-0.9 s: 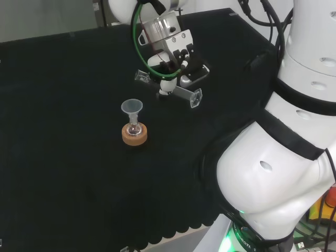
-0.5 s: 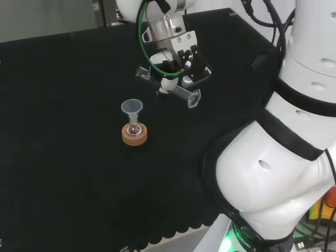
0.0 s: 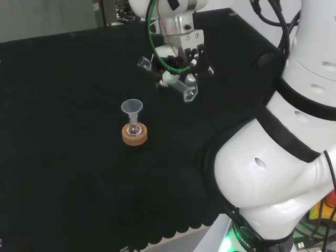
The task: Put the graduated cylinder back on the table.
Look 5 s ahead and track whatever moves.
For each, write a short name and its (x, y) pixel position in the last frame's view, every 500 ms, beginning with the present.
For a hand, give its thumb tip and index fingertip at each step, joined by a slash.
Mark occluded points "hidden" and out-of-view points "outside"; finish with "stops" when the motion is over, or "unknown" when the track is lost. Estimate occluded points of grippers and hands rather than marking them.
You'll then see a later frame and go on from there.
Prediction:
clear graduated cylinder: (166, 78) (175, 51) (173, 27) (157, 61) (150, 77) (149, 78) (150, 79) (150, 81) (151, 83) stops
white and black robot hand: (159, 86)/(155, 71) (166, 58)/(164, 44) (164, 33)/(163, 20) (148, 64)/(148, 53) (141, 80)/(141, 70) (142, 80)/(141, 71) (142, 80)/(142, 72) (143, 82)/(142, 74) (143, 84)/(143, 75) (142, 86)/(142, 77) (144, 88)/(139, 78)

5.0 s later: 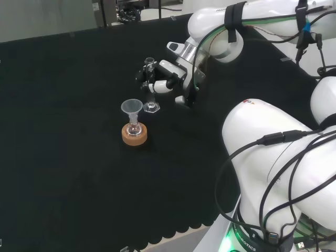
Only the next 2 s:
white and black robot hand: (144, 88)/(139, 78) (145, 87)/(139, 75) (144, 84)/(141, 66) (149, 78)/(146, 56) (161, 62)/(161, 38)

